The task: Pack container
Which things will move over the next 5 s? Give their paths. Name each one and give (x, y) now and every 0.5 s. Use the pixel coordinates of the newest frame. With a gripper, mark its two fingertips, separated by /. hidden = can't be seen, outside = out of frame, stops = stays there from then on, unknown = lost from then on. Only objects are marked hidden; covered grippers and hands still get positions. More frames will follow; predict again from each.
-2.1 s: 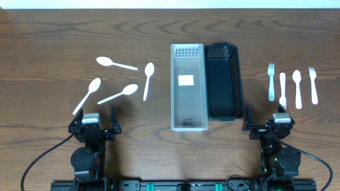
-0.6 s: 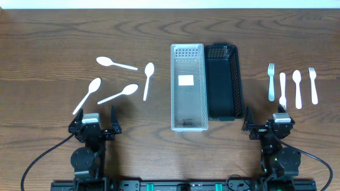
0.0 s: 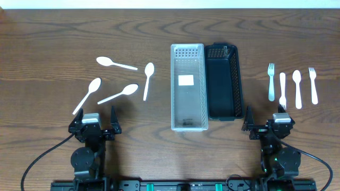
robot's right gripper: (249, 106)/(278, 105) (249, 106)/(278, 105) (249, 106)/(278, 106) (249, 106)/(279, 105) (254, 95)/(285, 96) (282, 74)/(315, 79) (272, 71)/(300, 72) (263, 77)/(287, 81) (259, 72)/(283, 78) (258, 73)/(282, 78) (256, 78)/(280, 82)

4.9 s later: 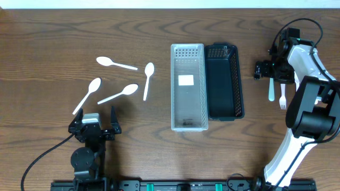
light blue plastic fork: (271, 82) (271, 82) (271, 82) (271, 82) (268, 82) (271, 78) (263, 55) (226, 77) (224, 83) (224, 87) (224, 89)
robot's right gripper: (256, 78)/(280, 82) (256, 77)/(280, 80) (256, 75)/(280, 78) (255, 79)/(278, 82) (265, 79)/(268, 79) (271, 73)/(271, 73) (256, 51)/(256, 51) (222, 70)/(227, 69) (228, 70)/(255, 70) (273, 75)/(300, 76) (270, 86)/(295, 86)

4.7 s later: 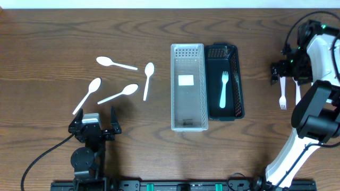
white plastic fork: (283, 91) (283, 91) (283, 91) (283, 89) (277, 83) (247, 67) (232, 78) (217, 89) (214, 91) stops
robot's right gripper: (272, 83)/(298, 84) (269, 86)/(294, 87) (265, 89)/(289, 91) (280, 91)/(280, 91) (280, 74)/(281, 75) (236, 65)/(238, 65) (220, 72)/(245, 70) (278, 67)/(307, 67) (289, 83)/(315, 83) (285, 90)/(310, 92) (284, 86)/(309, 88)

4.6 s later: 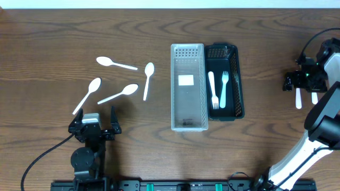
white plastic spoon: (297, 89) (296, 88) (295, 88) (294, 88) (265, 59) (224, 77) (218, 77) stops
robot's right gripper: (284, 89)/(309, 90) (284, 87)/(308, 89) (287, 89)/(303, 90) (294, 86)/(295, 86) (259, 60)/(259, 60) (227, 63)/(242, 64) (282, 63)/(311, 64) (313, 82)/outside (310, 81)/(335, 85) (302, 82)/(327, 84) (312, 83)/(316, 83)

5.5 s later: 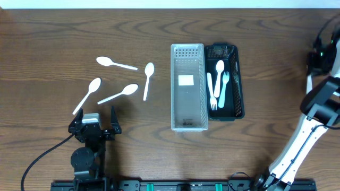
white plastic fork: (310, 75) (262, 44) (229, 63) (216, 86) (214, 89) stops
robot's left gripper: (83, 110)/(111, 107) (83, 110)/(111, 107) (83, 110)/(111, 107) (83, 110)/(111, 107) (83, 110)/(111, 107) (82, 109)/(111, 107) (91, 103)/(120, 105) (97, 93)/(125, 95) (105, 94)/(129, 91) (98, 90)/(121, 97) (101, 88)/(122, 96)
robot's right gripper: (308, 71)/(310, 71) (259, 40)/(263, 40) (224, 61)/(228, 61) (226, 61)/(249, 61) (330, 56)/outside (333, 67)/outside (322, 78)/outside stops

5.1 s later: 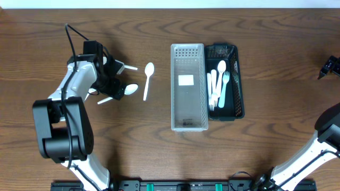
thin-handled white plastic spoon: (120, 93) (120, 93) (120, 93) (120, 93) (120, 93) (120, 93) (120, 93) (120, 94) (121, 90) (129, 71) (147, 51)
robot's left gripper: (102, 86)/(122, 95) (106, 93)/(124, 104) (111, 86)/(126, 101) (115, 88)/(128, 103) (115, 89)/(127, 103) (113, 91)/(125, 105) (113, 90)/(124, 105) (115, 90)/(122, 101) (118, 95)/(119, 96) (123, 83)/(124, 83) (160, 57)/(161, 57)

